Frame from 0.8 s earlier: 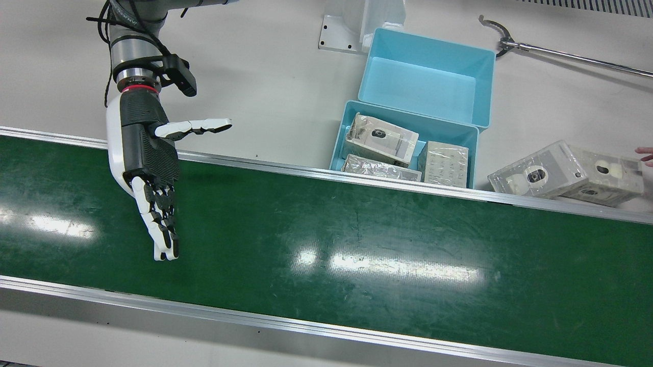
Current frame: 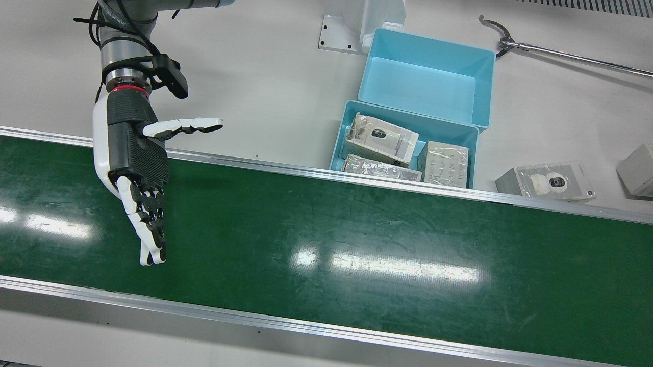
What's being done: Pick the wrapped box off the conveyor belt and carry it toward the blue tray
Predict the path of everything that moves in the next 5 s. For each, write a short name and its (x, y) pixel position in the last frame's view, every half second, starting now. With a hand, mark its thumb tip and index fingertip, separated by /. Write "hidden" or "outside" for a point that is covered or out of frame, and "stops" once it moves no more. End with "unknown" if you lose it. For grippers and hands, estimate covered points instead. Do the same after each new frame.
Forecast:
large wrapped white box: (642, 170) (645, 209) (648, 249) (644, 272) (630, 267) (615, 263) (594, 258) (568, 254) (542, 249) (511, 244) (478, 240)
white and black robot hand: (221, 124)/(158, 262) (220, 122)/(157, 262) (218, 120)/(155, 262) (217, 118)/(154, 262) (217, 118)/(155, 262) (217, 117)/(156, 262) (219, 118)/(159, 261) (222, 119)/(165, 259) (226, 120)/(170, 256) (227, 124)/(174, 255) (229, 129)/(177, 253)

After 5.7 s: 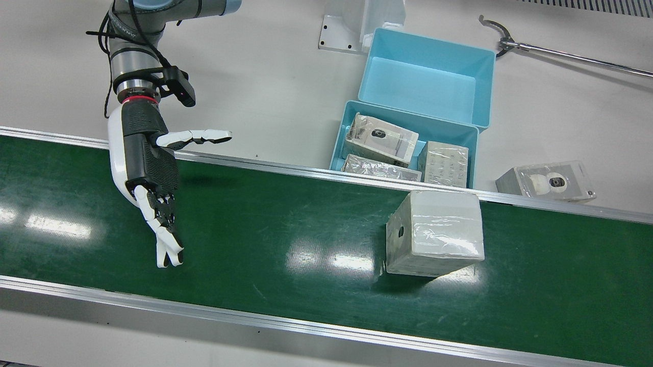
large wrapped white box: (435, 233) (394, 228) (353, 223) (312, 217) (287, 214) (263, 210) (242, 201) (223, 191) (220, 177) (329, 136) (426, 100)
white and black robot hand: (231, 136)/(182, 251) (227, 139)/(177, 254) (224, 142)/(173, 258) (220, 146)/(168, 262) (222, 148)/(171, 265) (223, 151)/(173, 267) (219, 152)/(180, 252) (214, 151)/(190, 231) (222, 146)/(213, 208) (317, 110)/(330, 167) (402, 77)/(435, 131)

